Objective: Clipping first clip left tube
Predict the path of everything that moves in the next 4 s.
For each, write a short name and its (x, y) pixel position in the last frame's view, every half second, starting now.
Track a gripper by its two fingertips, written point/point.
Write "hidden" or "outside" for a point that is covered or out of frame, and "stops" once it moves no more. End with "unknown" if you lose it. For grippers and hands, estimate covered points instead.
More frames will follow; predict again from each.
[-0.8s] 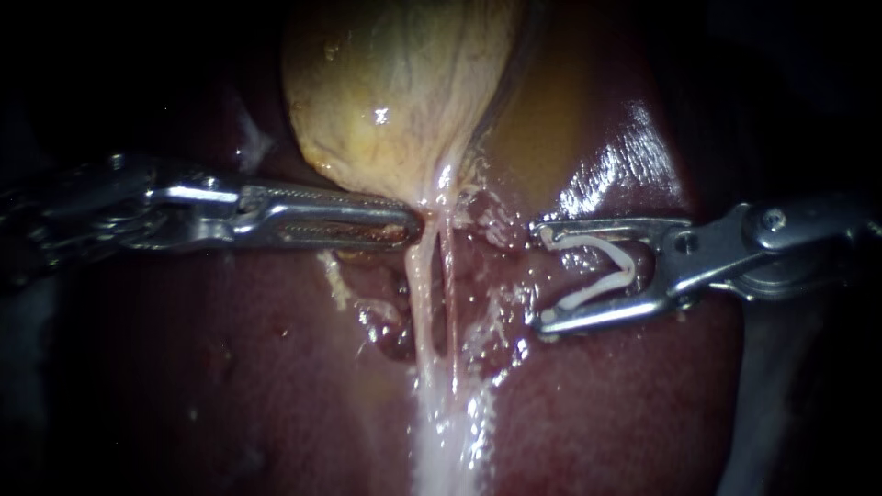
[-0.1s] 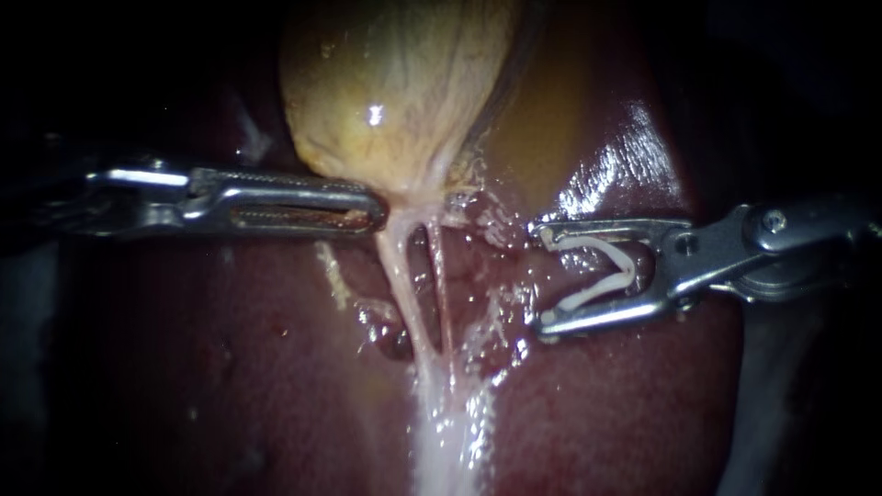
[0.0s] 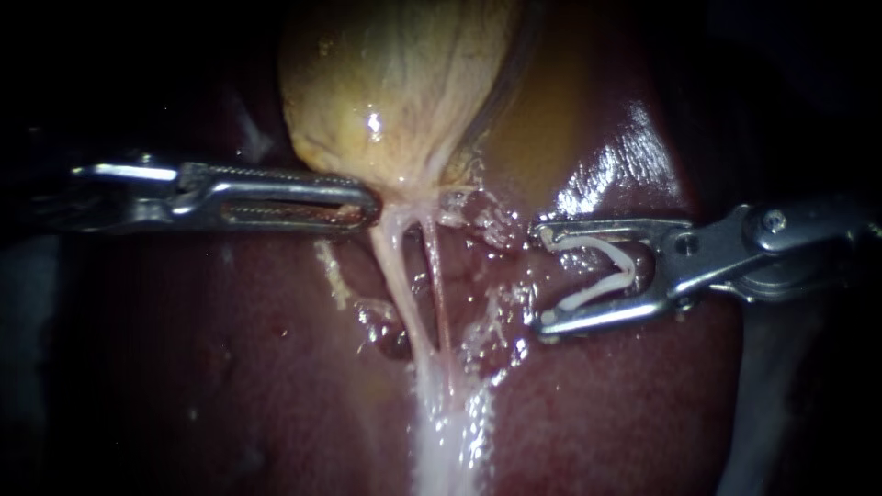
white surgical clip: (590, 274) (554, 286) (515, 299) (464, 313) (439, 341) (409, 363) (393, 366) (393, 360) (394, 357)
right gripper: (532, 230)/(537, 329) (500, 243)/(501, 343) (464, 257)/(461, 356) (416, 274)/(412, 366) (383, 310)/(388, 398) (357, 333)/(361, 417) (344, 352)/(344, 401) (342, 359)/(342, 382) (345, 357)/(345, 376)

